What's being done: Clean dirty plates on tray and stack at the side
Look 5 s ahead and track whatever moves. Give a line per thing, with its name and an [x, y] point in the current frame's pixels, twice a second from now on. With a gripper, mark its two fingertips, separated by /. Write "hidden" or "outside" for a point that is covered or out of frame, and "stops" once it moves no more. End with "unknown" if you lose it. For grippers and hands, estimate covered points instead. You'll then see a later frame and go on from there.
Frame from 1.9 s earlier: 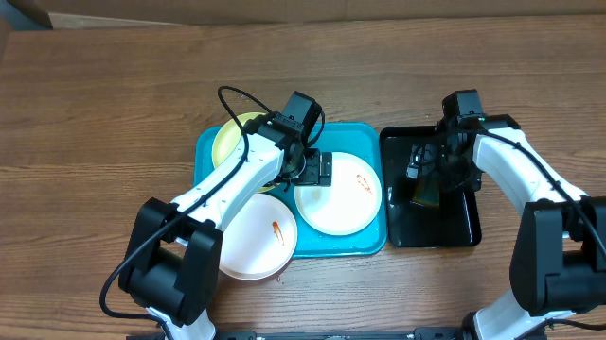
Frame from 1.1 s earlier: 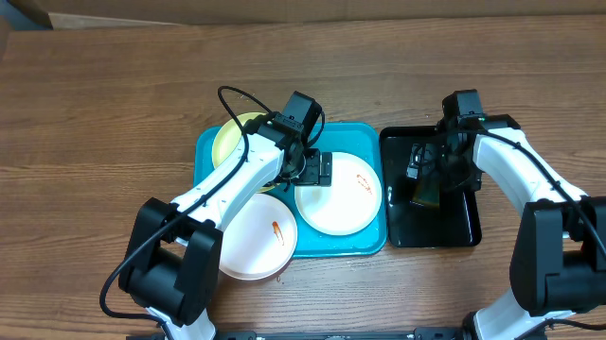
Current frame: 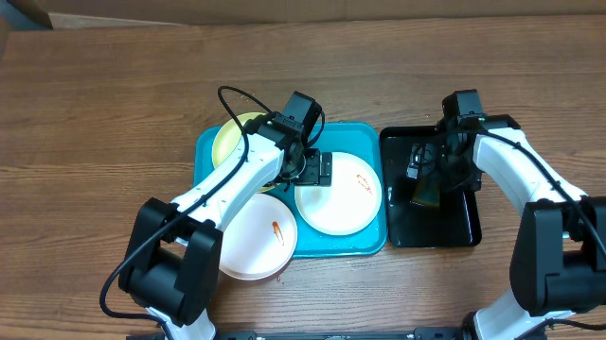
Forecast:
robot's left gripper: [281, 178]/[324, 177] [281, 178]/[324, 177] [277, 176]/[320, 175] [277, 175]/[320, 174] [292, 173]/[314, 173] [289, 180]/[311, 179] [296, 186]/[317, 186] [290, 187]/[310, 187] stops
robot's right gripper: [412, 173]/[454, 183] [412, 173]/[454, 183] [412, 173]/[454, 183] [412, 173]/[454, 183] [412, 173]/[454, 182] [407, 128]/[448, 137] [412, 144]/[454, 156] [410, 171]/[442, 181] [416, 183]/[444, 193] [420, 181]/[448, 190] [422, 185]/[441, 190]

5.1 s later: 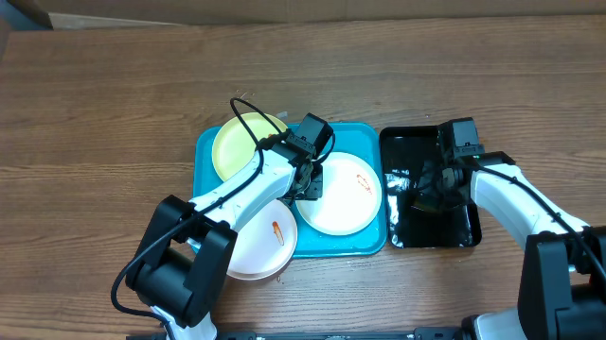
green and yellow sponge: [429, 190] [428, 190] [428, 185] [427, 182] [426, 182] [413, 173] [379, 156] [361, 177] [360, 185] [357, 186] [373, 174]
robot's left gripper: [292, 189]/[308, 189] [296, 191]/[301, 191] [298, 190]/[299, 190] [298, 190]/[298, 190] [295, 190]/[295, 190] [289, 190]/[289, 190] stops
robot's right gripper: [420, 184]/[442, 191] [422, 187]/[441, 193] [432, 192]/[433, 192] [432, 178]/[432, 178] [435, 176]/[435, 176] [433, 178]/[433, 178] [380, 156]/[380, 156] [367, 175]/[367, 175] [364, 184]/[364, 184] [344, 197]/[344, 197] [384, 173]/[384, 173]

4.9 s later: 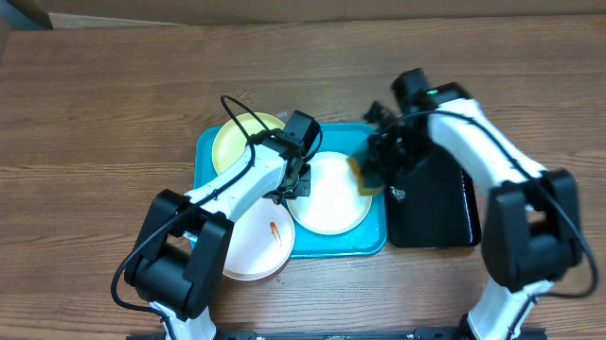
white plate: [329, 193] [329, 193] [330, 192] [332, 185] [331, 163] [375, 149] [411, 138] [415, 137] [397, 121] [312, 81] [189, 70]
green and yellow sponge: [365, 173] [404, 177] [436, 179] [436, 176] [436, 176] hidden hidden [436, 176] stops
robot's left gripper: [287, 190]/[287, 190] [286, 188]/[297, 187] [285, 187]/[299, 187] [293, 189]/[293, 189] [277, 157]/[277, 157] [319, 122]/[319, 122] [377, 131]/[377, 131] [380, 131]/[380, 131] [363, 126]/[363, 126] [256, 87]/[256, 87] [153, 94]/[153, 94]
robot's right gripper: [365, 175]/[366, 175] [432, 165]/[433, 165] [422, 173]/[450, 176] [444, 153]/[477, 166] [466, 150]/[493, 166] [467, 139]/[505, 162] stops

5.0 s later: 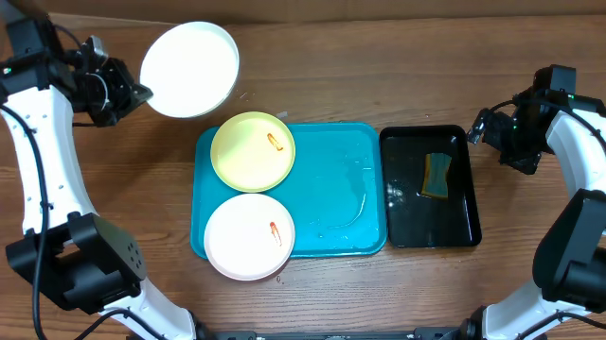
white plate: [189, 70] [187, 74] [153, 85] [135, 104] [143, 136] [146, 155] stops
robot's left gripper: [153, 94]/[153, 94] [149, 96]/[149, 96] [121, 103]/[121, 103] [86, 133]/[86, 133] [103, 178]/[112, 170] [114, 149]/[135, 131] [202, 137]/[226, 124] [225, 146]/[267, 134] stops

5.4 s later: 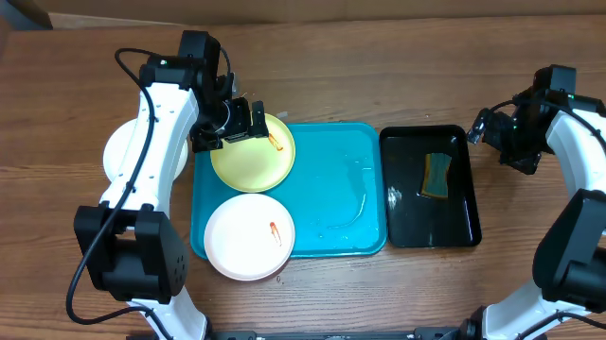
yellow plate: [253, 152] [253, 152] [253, 152] [253, 152] [253, 152] [253, 152] [253, 152] [253, 152] [260, 153] [270, 154] [270, 154]
robot's left gripper: [223, 146]/[266, 134] [223, 146]/[266, 134] [217, 127]/[261, 117] [179, 132]/[211, 122] [179, 153]/[215, 140] [183, 154]/[215, 142] stops
robot's right gripper: [467, 139]/[505, 162] [467, 139]/[505, 162] [467, 139]/[505, 162] [462, 137]/[499, 162] [439, 156]/[466, 173] [400, 174]/[433, 181] [309, 140]/[333, 140] [288, 113]/[307, 110] [282, 140]/[293, 137] [286, 138]/[298, 134] [302, 129]/[316, 126]

